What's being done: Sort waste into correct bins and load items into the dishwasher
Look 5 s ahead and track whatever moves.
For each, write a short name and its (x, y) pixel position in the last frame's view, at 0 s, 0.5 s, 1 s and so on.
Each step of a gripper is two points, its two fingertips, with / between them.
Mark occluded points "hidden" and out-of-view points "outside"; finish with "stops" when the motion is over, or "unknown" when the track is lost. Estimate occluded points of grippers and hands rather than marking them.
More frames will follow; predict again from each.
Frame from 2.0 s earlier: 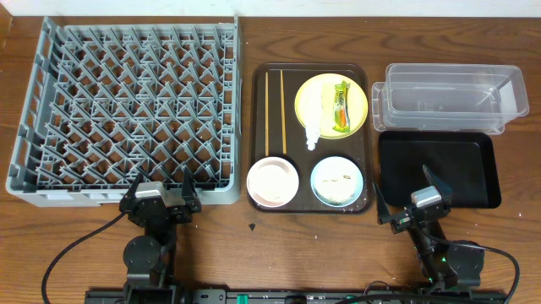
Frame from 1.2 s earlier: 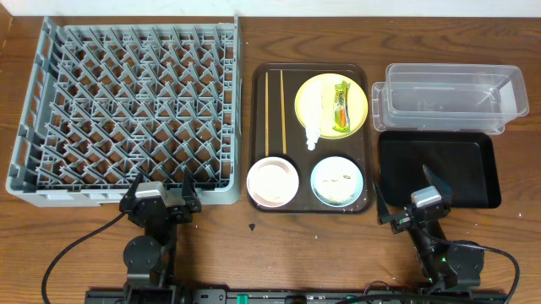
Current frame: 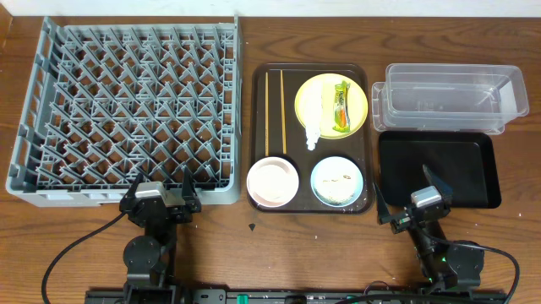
green snack wrapper: (341, 106) (341, 106) (341, 106) (341, 106) (341, 106) (341, 106) (341, 106) (341, 106) (341, 106) (341, 106) (387, 70)
robot's left gripper: (142, 173)/(186, 169) (142, 173)/(186, 169) (142, 173)/(186, 169) (142, 173)/(186, 169) (145, 171)/(188, 168) (157, 161)/(199, 161) (154, 112)/(199, 109) (165, 124)/(208, 121) stops
robot's right gripper: (375, 183)/(421, 167) (375, 183)/(421, 167) (375, 183)/(421, 167) (375, 183)/(421, 167) (376, 181)/(423, 165) (368, 181)/(410, 158) (363, 122)/(400, 100) (320, 123)/(356, 114) (331, 103)/(352, 101) (340, 113)/(344, 113) (367, 75)/(367, 75)

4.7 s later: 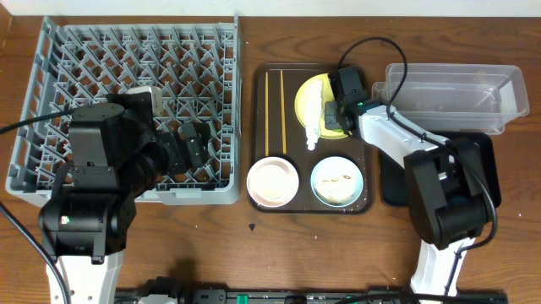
green snack wrapper: (341, 106) (418, 46) (432, 108) (436, 112) stops
crumpled white napkin: (314, 115) (314, 115) (314, 115) (314, 115) (314, 115) (336, 100) (383, 100) (421, 99) stops
white cup: (272, 181) (272, 181) (272, 181) (272, 181) (272, 181) (272, 181) (272, 181) (272, 181) (272, 181) (283, 150) (294, 112)
robot's left gripper: (165, 124)/(208, 121) (165, 124)/(208, 121) (165, 124)/(208, 121) (165, 124)/(208, 121) (165, 124)/(208, 121) (165, 124)/(208, 121) (165, 124)/(208, 121) (165, 126)/(208, 122) (166, 131)/(208, 127) (165, 131)/(208, 128) (204, 111)/(236, 113)
robot's right gripper: (341, 112)/(341, 112) (414, 68)/(414, 68) (425, 68)/(445, 88) (312, 89)/(336, 90) (307, 109)/(321, 109) (345, 87)/(345, 87) (433, 73)/(449, 90) (347, 95)/(367, 99) (277, 170)/(293, 163) (289, 174)/(289, 174) (314, 91)/(314, 91)

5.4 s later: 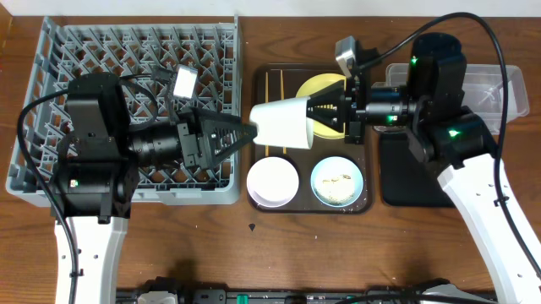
white cup: (281, 123) (262, 138) (254, 135) (244, 133) (238, 134) (197, 140) (129, 169) (136, 172) stops
robot's left gripper: (241, 114)/(254, 128) (249, 125)/(252, 139) (246, 124)/(249, 137) (248, 125)/(251, 139) (245, 122)/(252, 131) (150, 150)/(180, 139) (106, 167)/(133, 149) (115, 174)/(149, 152) (126, 149)/(163, 130) (149, 139)/(191, 135) (150, 139)/(191, 135)
robot's right gripper: (295, 108)/(295, 108) (273, 118)/(273, 118) (264, 115)/(264, 115) (258, 114)/(258, 114) (260, 128)/(270, 91) (292, 127)/(318, 110) (286, 138)/(316, 119) (285, 140)/(317, 120) (288, 141)/(322, 123) (306, 170)/(322, 169) (312, 175)/(313, 175)

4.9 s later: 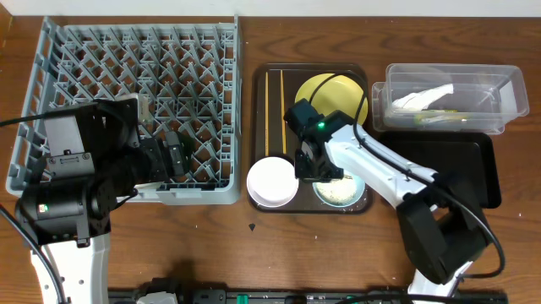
light blue bowl: (339, 182) (338, 175) (345, 170) (369, 149) (391, 146) (412, 148) (424, 150) (422, 154) (420, 158) (417, 156) (413, 153)
rice and food scraps: (338, 185) (338, 178) (345, 174) (369, 152) (393, 158) (417, 172) (431, 180) stops
robot's right gripper: (311, 176)/(315, 176) (311, 174)/(314, 174) (316, 176)/(316, 176) (341, 144)/(341, 144) (387, 136)/(387, 136) (422, 142)/(422, 142) (421, 143)/(421, 143) (421, 144)/(421, 144) (416, 148)/(416, 148) (414, 144)/(414, 144) (408, 146)/(408, 146)

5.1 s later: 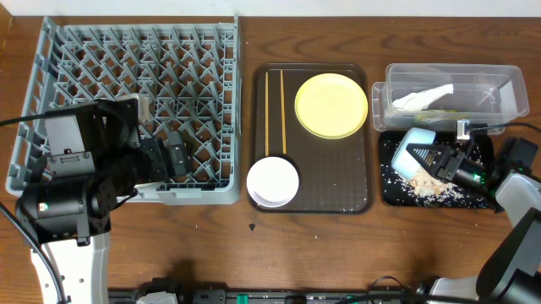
light blue bowl: (413, 153) (372, 162) (337, 172) stops
wooden chopstick: (282, 111) (282, 111) (282, 111) (282, 111) (282, 111) (282, 111) (282, 112) (273, 113) (253, 115) (233, 118) (221, 119)
robot's left gripper: (148, 140)/(193, 135) (148, 140)/(193, 135) (148, 140)/(193, 135) (159, 137)/(203, 135) (246, 117)/(281, 127) (272, 117)/(289, 121) (279, 124)/(283, 124) (278, 124)/(279, 124) (231, 90)/(233, 90) (215, 113)/(232, 114) (256, 99)/(275, 103)
robot's right gripper: (407, 147)/(407, 147) (344, 170)/(344, 170) (315, 187)/(323, 184) (306, 137)/(327, 130) (360, 105)/(391, 115) (359, 115)/(392, 126) stops

